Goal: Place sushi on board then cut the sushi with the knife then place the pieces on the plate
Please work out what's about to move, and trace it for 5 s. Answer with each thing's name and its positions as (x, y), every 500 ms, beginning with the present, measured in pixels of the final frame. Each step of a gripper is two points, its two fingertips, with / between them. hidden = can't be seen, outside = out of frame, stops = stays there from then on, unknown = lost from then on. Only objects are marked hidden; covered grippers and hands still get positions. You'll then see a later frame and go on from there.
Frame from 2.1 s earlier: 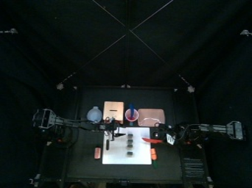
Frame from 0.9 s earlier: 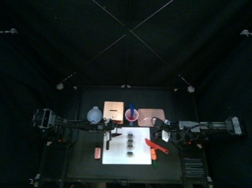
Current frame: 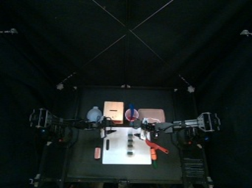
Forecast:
dark green sushi piece: (130, 136) (130, 136) (130, 136) (132, 135) (137, 130) (142, 125) (142, 123) (142, 121) (144, 117) stops
right gripper: (133, 135)/(134, 129) (130, 136)/(131, 130) (129, 137)/(129, 132) (130, 137)/(130, 133) (136, 132)/(136, 128) (140, 126)/(141, 123) (140, 125)/(141, 121) (140, 123)/(142, 119) (131, 141)/(132, 135) (129, 144)/(130, 138) (129, 143)/(129, 139)

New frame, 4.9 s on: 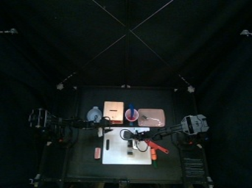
dark green sushi piece: (130, 141) (132, 139) (142, 125) (149, 116) (151, 116) stops
dark green sushi piece: (130, 146) (130, 146) (130, 146) (130, 146) (130, 146) (130, 146) (130, 146) (130, 146) (131, 145) (136, 137) hidden
right gripper: (129, 143)/(129, 139) (130, 141)/(130, 137) (140, 126)/(142, 122) (147, 117)/(150, 114) (148, 117)/(152, 113) (145, 121)/(149, 116) (133, 139)/(134, 133) (129, 147)/(130, 141) (129, 147)/(130, 143) (134, 139)/(135, 135) (148, 124)/(151, 120)

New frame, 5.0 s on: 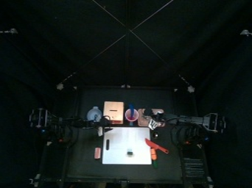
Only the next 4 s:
dark green sushi piece: (130, 153) (130, 153) (130, 153) (130, 153) (130, 153) (130, 153) (130, 153) (139, 135) hidden
right gripper: (149, 123)/(151, 120) (153, 120)/(156, 117) (154, 121)/(157, 116) (143, 129)/(146, 124) (129, 150)/(129, 144) (129, 156)/(129, 150) (129, 155)/(129, 151) (137, 137)/(138, 133) (152, 115)/(155, 112)

